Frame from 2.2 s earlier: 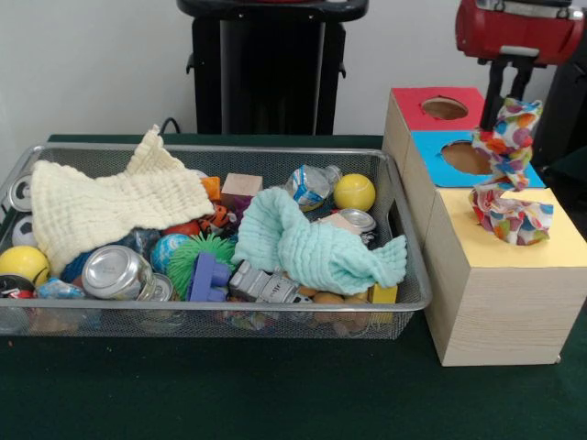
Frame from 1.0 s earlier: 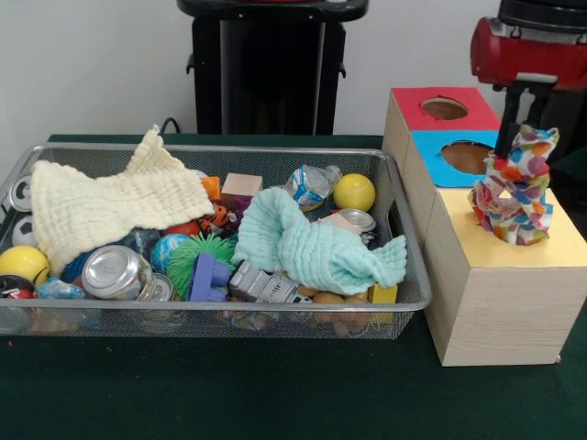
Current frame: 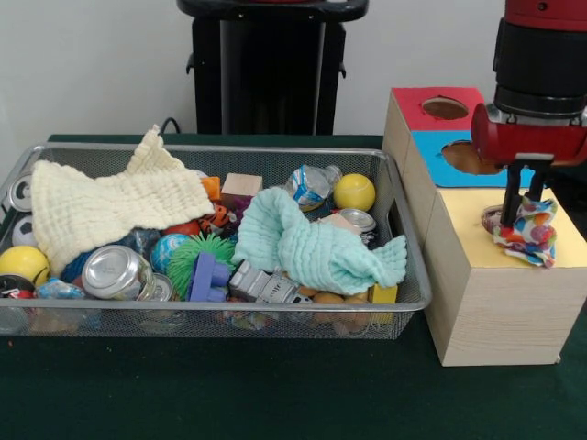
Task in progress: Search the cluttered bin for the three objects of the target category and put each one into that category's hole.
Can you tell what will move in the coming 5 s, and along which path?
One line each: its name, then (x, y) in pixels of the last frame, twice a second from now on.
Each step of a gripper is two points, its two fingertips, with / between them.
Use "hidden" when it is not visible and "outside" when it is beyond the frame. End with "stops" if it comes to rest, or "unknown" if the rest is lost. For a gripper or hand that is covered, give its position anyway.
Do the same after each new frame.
wooden sorting box with three holes: (486, 225) (486, 225) (486, 225) (487, 225) (488, 225) (489, 225) (489, 225) (489, 225) (489, 225) (488, 213) (484, 197)
gripper: (512, 225)/(512, 225) (513, 228)/(513, 228) (510, 228)/(510, 228) (502, 235)/(502, 235) (511, 272)/(511, 272) (514, 277)/(491, 274) (516, 278)/(487, 274) (517, 268)/(488, 264) (526, 238)/(493, 234) (527, 213)/(491, 208) (516, 171)/(480, 167)

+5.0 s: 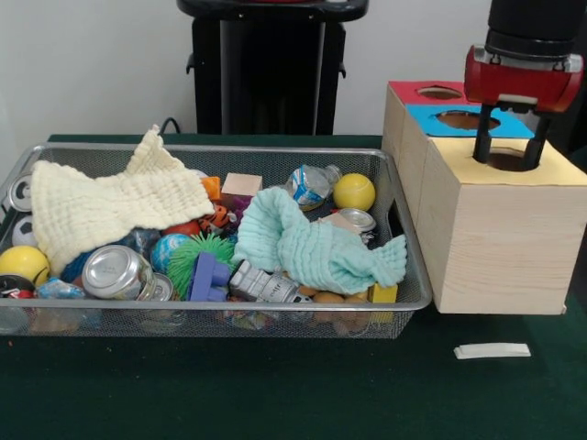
wooden sorting box with three holes: (484, 197) (484, 191) (485, 195) (489, 225) stops
gripper: (516, 171)/(480, 167) (516, 157)/(480, 154) (518, 166)/(482, 163) (508, 191)/(508, 191) (519, 181)/(519, 181) (492, 120)/(492, 120) (405, 88)/(365, 80) (345, 86)/(306, 76) (309, 95)/(271, 85) (283, 108)/(247, 98) (289, 120)/(254, 111)

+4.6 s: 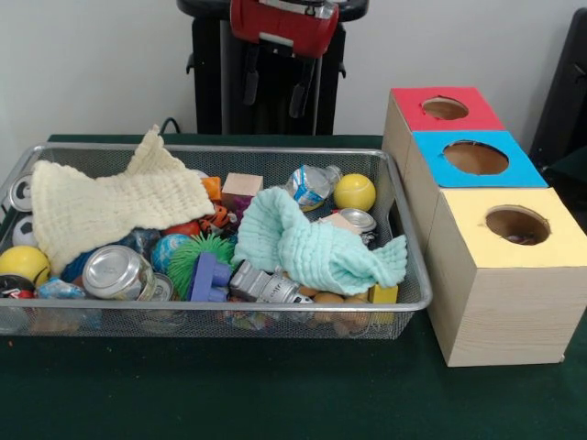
gripper: (284, 112)/(248, 103) (296, 122)/(260, 113) (310, 127)/(272, 119) (284, 174)/(242, 165) (254, 224)/(211, 215) (267, 248)/(226, 241) (293, 266)/(254, 260) (293, 285)/(253, 280) (269, 292)/(226, 285) (264, 293)/(221, 285) (272, 281)/(232, 275)

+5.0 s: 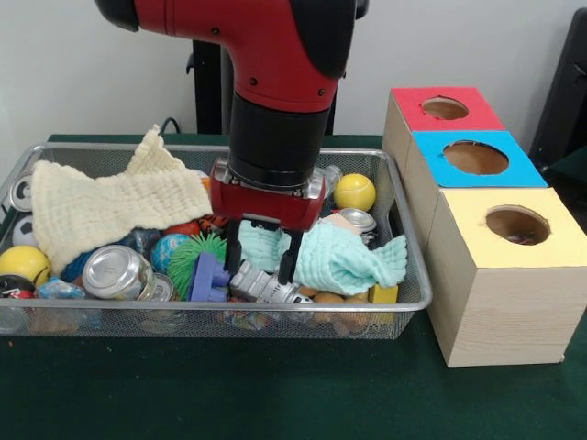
crumpled polka-dot paper: (246, 313) (246, 313) (244, 315) (242, 316) (242, 316) (242, 316) (242, 316) (239, 316) (236, 316) stops
silver toy robot: (270, 290) (269, 293) (269, 298) (271, 302) (271, 302) (270, 302) (270, 302) (272, 299) (270, 299) stops
purple toy brick: (207, 283) (206, 287) (206, 289) (206, 290) (206, 290) (206, 290) (206, 290) (198, 290) (191, 292) (185, 294) (182, 295)
gripper: (272, 283)/(231, 276) (266, 279)/(228, 273) (252, 304)/(216, 299) (255, 318)/(218, 313) (255, 318)/(218, 314) (257, 320)/(223, 316) (248, 319)/(248, 319) (237, 321)/(211, 317) (235, 322)/(199, 316) (225, 326)/(189, 320) (223, 329)/(187, 323)

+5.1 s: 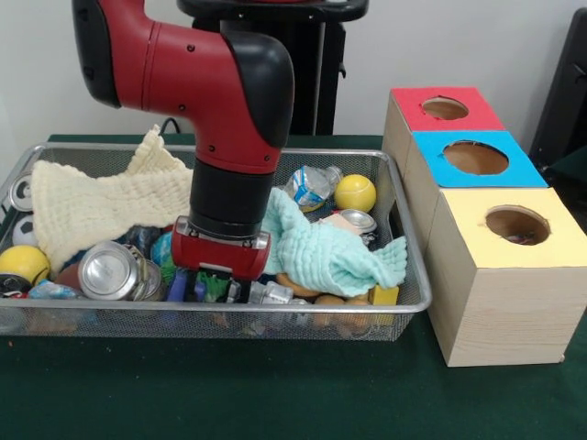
crumpled polka-dot paper: (233, 316) (241, 299) (246, 293) (244, 293) (245, 293) (246, 293) (246, 287) (247, 261) (242, 232) (242, 209) (254, 189)
silver toy robot: (267, 300) (297, 282) (302, 277) (296, 284) (296, 287) (295, 287) (295, 286) (296, 284) (279, 286) stops
purple toy brick: (182, 295) (197, 281) (203, 300) (206, 303) (210, 308) (210, 308) (211, 308) (214, 309) (226, 312) stops
green spiky ball: (195, 274) (205, 257) (204, 258) (204, 259) (205, 263) (205, 263) (205, 263) (203, 260) (206, 269) stops
mint green cloth: (314, 245) (321, 244) (325, 241) (323, 244) (323, 245) (323, 245) (324, 245) (328, 243) (330, 241) (333, 236) (337, 233)
gripper: (224, 329)/(189, 323) (255, 305)/(220, 299) (264, 283)/(230, 277) (258, 295)/(225, 289) (260, 303)/(227, 297) (251, 300)/(242, 299) (243, 297)/(243, 297) (246, 251)/(246, 251) (243, 207)/(243, 207) (243, 192)/(243, 192) (258, 174)/(258, 174)

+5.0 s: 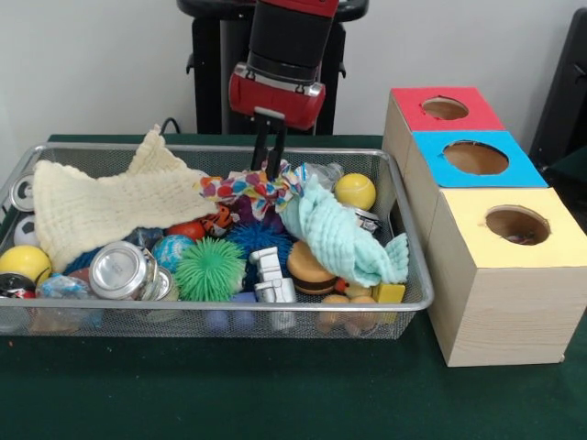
crumpled polka-dot paper: (254, 189) (271, 147) (296, 111) (311, 104) (337, 101) (404, 107) (440, 120) (440, 139) (452, 161) (485, 178) (493, 193)
mint green cloth: (337, 233) (332, 239) (322, 240) stops
gripper: (258, 174)/(258, 174) (278, 136)/(278, 136) (304, 99)/(304, 99) (318, 89)/(318, 89) (347, 85)/(347, 85) (414, 92)/(414, 92) (457, 100)/(457, 100) (455, 121)/(455, 121) (458, 144)/(458, 144) (505, 163)/(505, 163) (508, 175)/(508, 175)

